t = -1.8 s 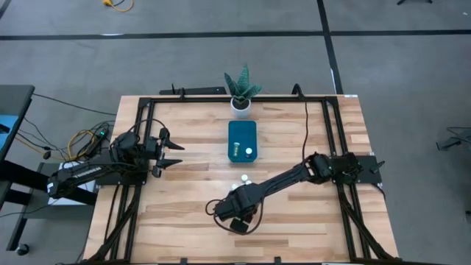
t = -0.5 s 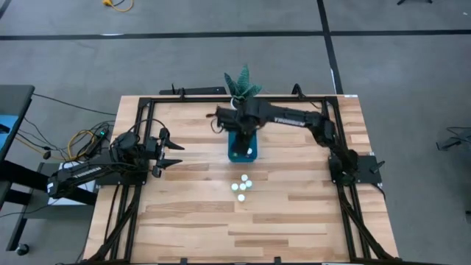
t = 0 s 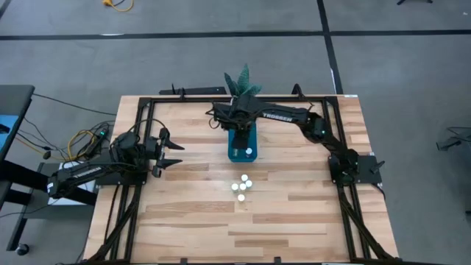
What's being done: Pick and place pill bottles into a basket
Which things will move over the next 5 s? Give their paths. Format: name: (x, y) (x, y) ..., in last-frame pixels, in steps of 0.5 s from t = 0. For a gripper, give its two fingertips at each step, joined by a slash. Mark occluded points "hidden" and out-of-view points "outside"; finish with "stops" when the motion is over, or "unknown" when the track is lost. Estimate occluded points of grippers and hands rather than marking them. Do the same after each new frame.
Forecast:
robot's right gripper: (243, 135)/(244, 131) (239, 141)/(239, 136) (237, 140)/(237, 136) (237, 142)/(237, 135) (242, 139)/(242, 131) (244, 169)/(246, 160) (251, 198)/(255, 189) (248, 191)/(253, 181) (247, 201)/(252, 191) (243, 207)/(249, 197) (241, 207)/(247, 198)

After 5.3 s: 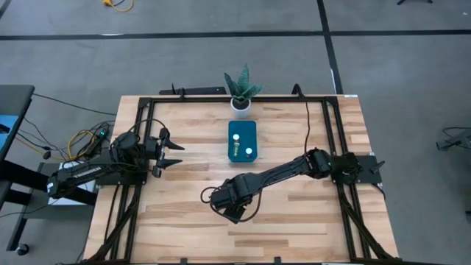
robot's right gripper: (241, 206)/(246, 196) (240, 204)/(245, 194) (238, 205)/(243, 197) (240, 204)/(243, 199) (242, 213)/(245, 208) (239, 211)/(242, 207) (243, 171)/(246, 167) (248, 141)/(250, 138) (251, 137)/(253, 134) (248, 134)/(250, 131) (249, 134)/(250, 130)

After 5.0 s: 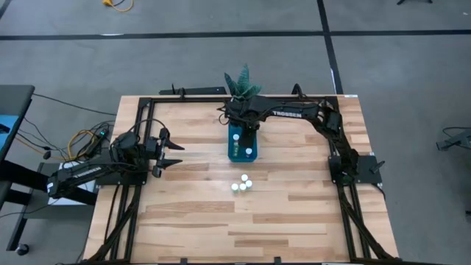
robot's right gripper: (249, 134)/(250, 130) (248, 138)/(249, 134) (248, 138)/(249, 134) (248, 139)/(249, 133) (248, 140)/(249, 133) (243, 134)/(244, 126) (248, 146)/(250, 137) (257, 186)/(259, 177) (263, 199)/(268, 190) (255, 195)/(260, 186) (254, 192)/(256, 181)

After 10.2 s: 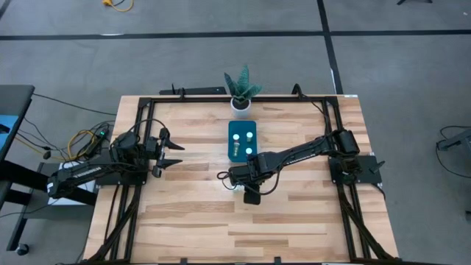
robot's right gripper: (249, 187)/(250, 181) (254, 182)/(254, 176) (246, 154)/(247, 148) (243, 139)/(243, 133) (243, 145)/(243, 139) (242, 150)/(242, 144) (243, 151)/(243, 144) (242, 150)/(241, 142) (240, 149)/(241, 140) (243, 182)/(244, 173) (251, 196)/(253, 188)

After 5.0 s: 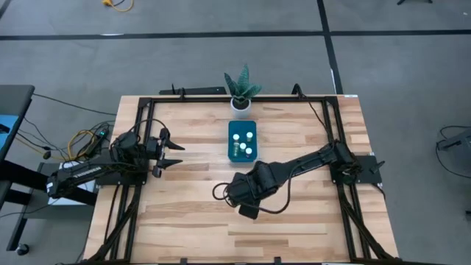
robot's right gripper: (251, 196)/(253, 188) (247, 194)/(249, 186) (239, 183)/(241, 176) (241, 184)/(243, 176) (241, 188)/(244, 180) (239, 191)/(241, 183) (235, 189)/(236, 181) (232, 189)/(233, 178) (230, 188)/(231, 177) (233, 193)/(234, 182) (234, 193)/(235, 183)

